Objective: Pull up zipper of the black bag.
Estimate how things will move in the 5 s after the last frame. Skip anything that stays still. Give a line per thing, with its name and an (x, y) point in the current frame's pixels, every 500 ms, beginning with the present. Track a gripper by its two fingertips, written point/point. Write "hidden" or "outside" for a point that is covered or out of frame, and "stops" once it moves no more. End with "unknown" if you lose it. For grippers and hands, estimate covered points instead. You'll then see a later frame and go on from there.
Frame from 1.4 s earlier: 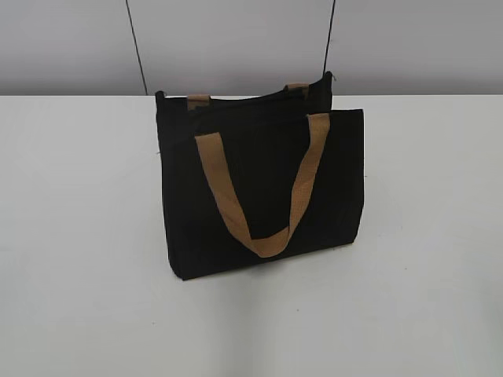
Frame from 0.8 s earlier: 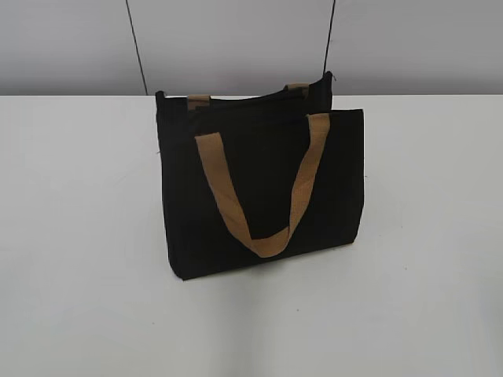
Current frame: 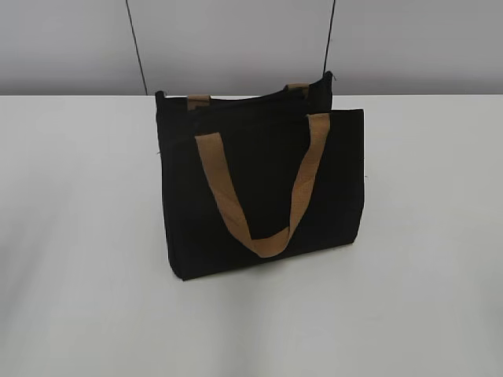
robot's left gripper: outside (20, 118)/(43, 123) (109, 173)/(129, 181) (146, 199)/(166, 212) (163, 199)/(186, 215) (179, 195)/(191, 203) (181, 192)/(181, 192) (157, 160)/(157, 160) (147, 133)/(147, 133) (137, 110)/(137, 110) (132, 98)/(132, 98)

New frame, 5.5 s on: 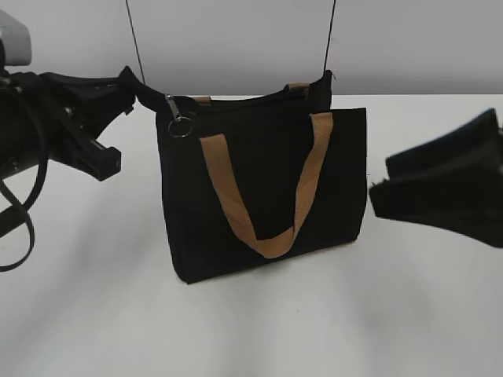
robot's left gripper: (132, 92)/(132, 92) (132, 89)/(132, 89) (132, 89)/(132, 89) (132, 89)/(132, 89) (132, 89)/(132, 89) (128, 135)/(128, 135) (108, 143)/(108, 143) (99, 143)/(99, 143) (98, 144)/(98, 144) (71, 156)/(100, 162) (69, 183)/(99, 185)
robot's right gripper: (371, 202)/(383, 175) (231, 129)/(242, 107) (182, 126)/(192, 109) (182, 128)/(190, 116) (185, 122)/(185, 122) (187, 118)/(187, 118) (217, 104)/(217, 104) (266, 98)/(266, 98) (337, 98)/(337, 98) (320, 97)/(334, 90) (338, 135)/(353, 124)

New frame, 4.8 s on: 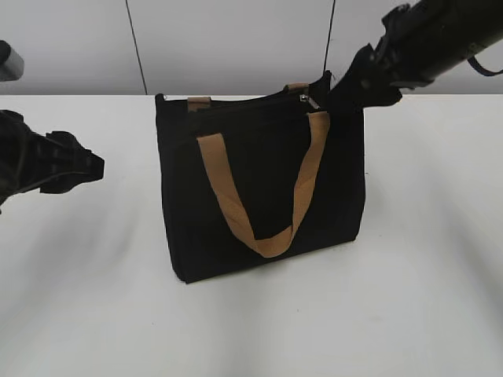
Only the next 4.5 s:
robot's left gripper: (74, 166)/(105, 169) (46, 191)/(76, 195) outside outside stops
robot's right gripper: (325, 111)/(340, 101) (359, 147)/(376, 136) (444, 189)/(465, 171) outside outside stops

